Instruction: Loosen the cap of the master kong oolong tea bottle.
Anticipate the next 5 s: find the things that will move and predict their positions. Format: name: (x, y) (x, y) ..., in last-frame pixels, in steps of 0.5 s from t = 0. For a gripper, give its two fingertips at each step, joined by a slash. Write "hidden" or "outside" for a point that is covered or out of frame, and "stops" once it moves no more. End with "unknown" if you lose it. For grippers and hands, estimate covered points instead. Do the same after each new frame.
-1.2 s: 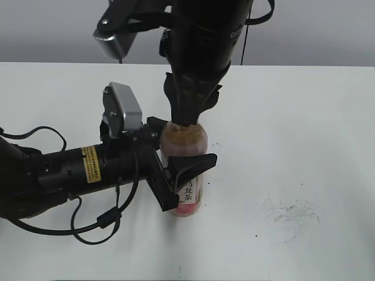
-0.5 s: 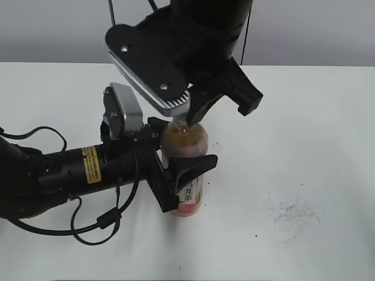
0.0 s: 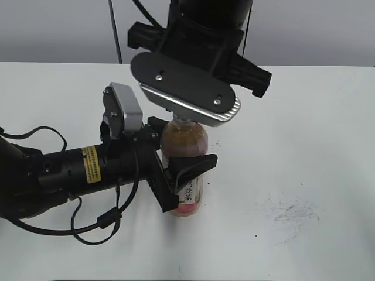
white bottle cap: hidden hidden hidden hidden hidden (300, 201) (287, 207) stops
pink oolong tea bottle: (184, 162) (184, 162) (183, 162) (183, 162) (183, 162) (183, 162) (182, 162) (178, 161) stops
robot's left gripper: (201, 135)/(214, 156) (201, 134)/(214, 156) (201, 135)/(214, 156) (202, 135)/(214, 156) (201, 135)/(214, 156) (201, 135)/(214, 156) (201, 135)/(214, 156) (200, 134)/(214, 158) (193, 117)/(210, 145) (189, 90)/(208, 119) (182, 56)/(204, 87)
robot's right gripper: (196, 111)/(176, 104) (201, 107)/(180, 101) (203, 101)/(181, 97) (237, 81)/(228, 66) (284, 126)/(290, 116) (293, 206)/(302, 199) (274, 202)/(294, 190) (274, 202)/(294, 190) (268, 185)/(289, 175) stops

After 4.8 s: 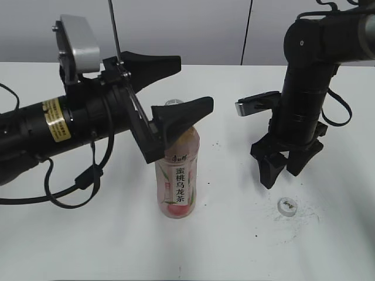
robot's left gripper: (187, 68)/(207, 98) (162, 31)/(187, 65) (50, 17)/(88, 34) outside outside stops
robot's right gripper: (268, 185)/(289, 174) (269, 186)/(290, 175) (286, 187)/(309, 175) (297, 155)/(323, 144) (364, 139)/outside outside outside stops

